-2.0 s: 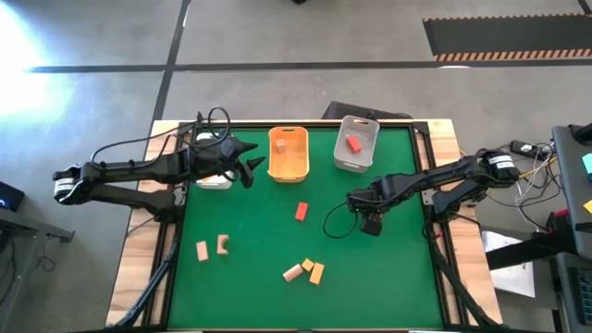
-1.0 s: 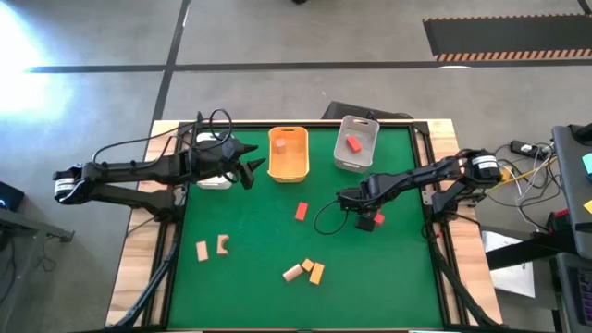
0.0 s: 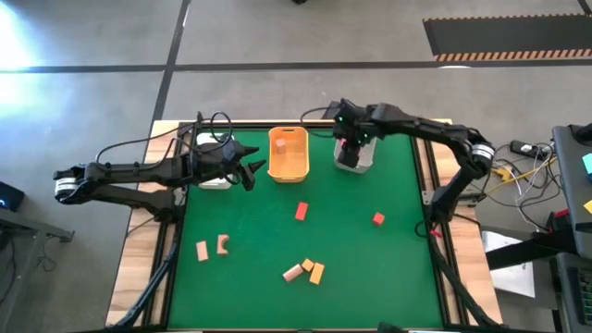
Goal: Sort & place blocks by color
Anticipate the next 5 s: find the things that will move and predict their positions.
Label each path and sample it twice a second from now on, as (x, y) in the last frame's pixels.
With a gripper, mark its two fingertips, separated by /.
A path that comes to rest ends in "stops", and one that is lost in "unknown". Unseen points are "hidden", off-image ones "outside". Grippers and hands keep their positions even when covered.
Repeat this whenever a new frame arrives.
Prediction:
red rectangular block: (348, 142) (351, 151) (352, 155) hidden hidden (352, 155) stops
robot's left gripper: (259, 149)/(265, 159) (259, 149)/(265, 159) (261, 153)/(267, 163) (268, 180)/(271, 190) (229, 227)/(236, 232) (217, 238)/(225, 243) (220, 240)/(227, 245) (222, 241)/(224, 243) (247, 226)/(248, 228) (274, 175)/(275, 176) (284, 152)/(284, 154)
robot's right gripper: (345, 148)/(346, 142) (347, 155)/(349, 149) (345, 152)/(350, 142) (326, 172)/(329, 162) (319, 193)/(320, 183) (319, 194)/(319, 184) (319, 194)/(319, 185) (320, 196)/(321, 186) (323, 197)/(323, 187) (331, 196)/(331, 186) (334, 196)/(334, 187)

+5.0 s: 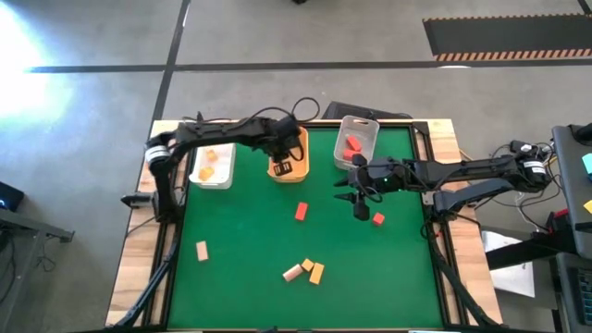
red cube: (378, 218) (378, 218) (378, 218) (378, 218) (378, 218) (378, 218) hidden hidden hidden hidden (336, 206)
robot's left gripper: (284, 152)/(284, 154) (287, 153)/(288, 157) (288, 153)/(289, 159) (293, 172)/(294, 178) (289, 185)/(290, 192) stops
robot's right gripper: (334, 196)/(334, 187) (334, 196)/(334, 188) (334, 196)/(334, 188) (335, 196)/(335, 189) (337, 194)/(339, 189) (357, 207)/(359, 205) (380, 220)/(385, 216) (375, 227)/(385, 215) (375, 228)/(382, 218) (369, 223)/(372, 218) (335, 212)/(337, 206)

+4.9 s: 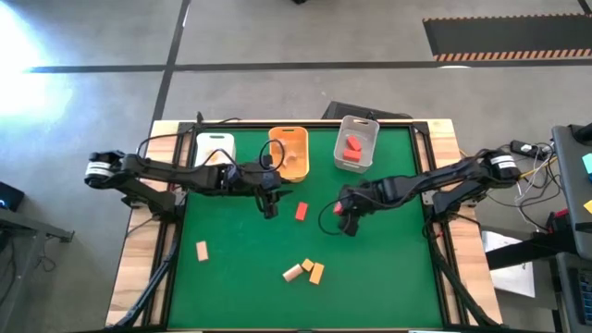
red cube: (339, 208) (329, 202) (332, 184) (338, 159) hidden hidden hidden hidden (364, 139) stops
robot's left gripper: (292, 184)/(293, 190) (293, 183)/(294, 190) (293, 183)/(294, 190) (293, 183)/(294, 190) (293, 183)/(294, 190) (293, 183)/(294, 190) (293, 186)/(295, 193) (270, 233)/(272, 238) (202, 259)/(208, 263) (198, 250)/(205, 253) (192, 248)/(206, 255)
robot's right gripper: (339, 214)/(342, 209) (328, 207)/(330, 201) (328, 194)/(331, 188) (343, 146)/(349, 142) (361, 137)/(366, 134) (361, 135)/(369, 131) (347, 139)/(354, 134) (322, 160)/(325, 152) (323, 163)/(326, 156) stops

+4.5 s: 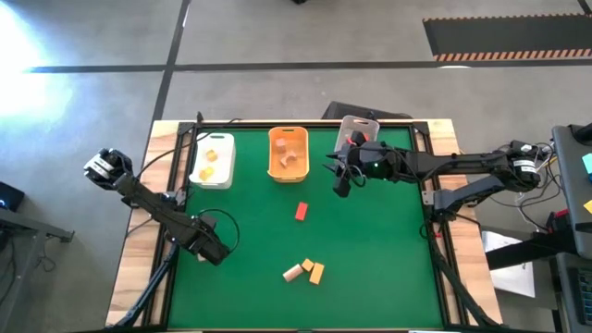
wooden rectangular block: (202, 251) (200, 252) (199, 253) (202, 256) (235, 232) (272, 174) (290, 152) (293, 159) (293, 169) stops
robot's left gripper: (198, 250)/(205, 253) (192, 248)/(206, 255) (199, 251)/(210, 256) (204, 252)/(209, 255) (236, 232)/(240, 237) (283, 167)/(287, 173) (294, 143)/(299, 148) (294, 141)/(300, 147) (295, 139)/(302, 147) (292, 156)/(297, 166) (278, 174)/(282, 185)
robot's right gripper: (323, 163)/(326, 156) (325, 165)/(328, 159) (326, 166)/(328, 160) (327, 166)/(329, 161) (328, 168)/(329, 163) (329, 172)/(330, 168) (326, 180)/(327, 177) (326, 181)/(327, 178) (326, 182)/(327, 179) (325, 191)/(326, 188) (315, 201)/(317, 193)

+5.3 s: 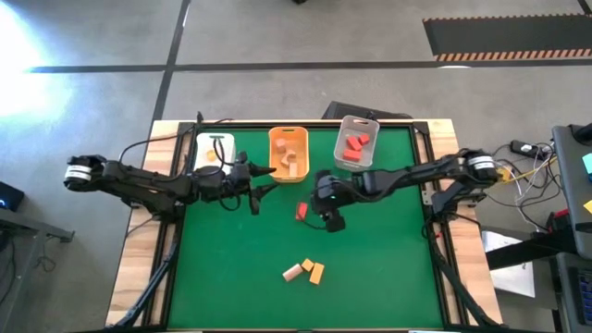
red rectangular block: (302, 211) (302, 211) (300, 211) (299, 210) (298, 207) (305, 202) (323, 200) (333, 177) (343, 154) (349, 141) (346, 145)
wooden cube: (281, 145) (281, 145) (280, 141) (276, 153) (273, 164) stops
robot's left gripper: (276, 170)/(279, 182) (275, 170)/(279, 181) (274, 167)/(277, 179) (260, 157)/(264, 170) (260, 157)/(264, 170) (262, 158)/(265, 171) (275, 169)/(278, 181) (289, 188)/(290, 194) (289, 194)/(290, 196) (287, 188)/(287, 188) (278, 183)/(278, 183)
robot's right gripper: (313, 211)/(310, 199) (304, 213)/(297, 203) (302, 214)/(295, 205) (299, 212)/(296, 208) (298, 209)/(296, 204) (307, 204)/(306, 199) (327, 208)/(326, 202) (351, 163)/(354, 158) (350, 135)/(359, 128) (336, 154)/(343, 147) (327, 177)/(331, 168)

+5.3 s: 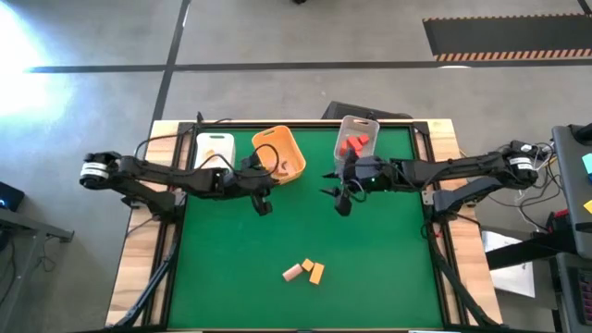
wooden cylinder: (292, 273) (292, 273) (292, 273) (292, 273) hidden hidden hidden hidden (301, 218) stops
robot's left gripper: (279, 182)/(280, 183) (279, 187)/(280, 188) (281, 200)/(282, 201) (277, 229)/(277, 230) (273, 238)/(273, 239) (270, 233)/(270, 234) (270, 233)/(270, 234) (274, 223)/(274, 234) (292, 216)/(293, 234) (296, 204)/(298, 222) (297, 209)/(298, 221)
robot's right gripper: (320, 188)/(322, 177) (314, 202)/(316, 191) (314, 229)/(315, 218) (306, 271)/(305, 259) (293, 279)/(292, 264) (292, 279)/(290, 265) (291, 266)/(289, 260) (297, 229)/(298, 223) (301, 223)/(302, 216) stops

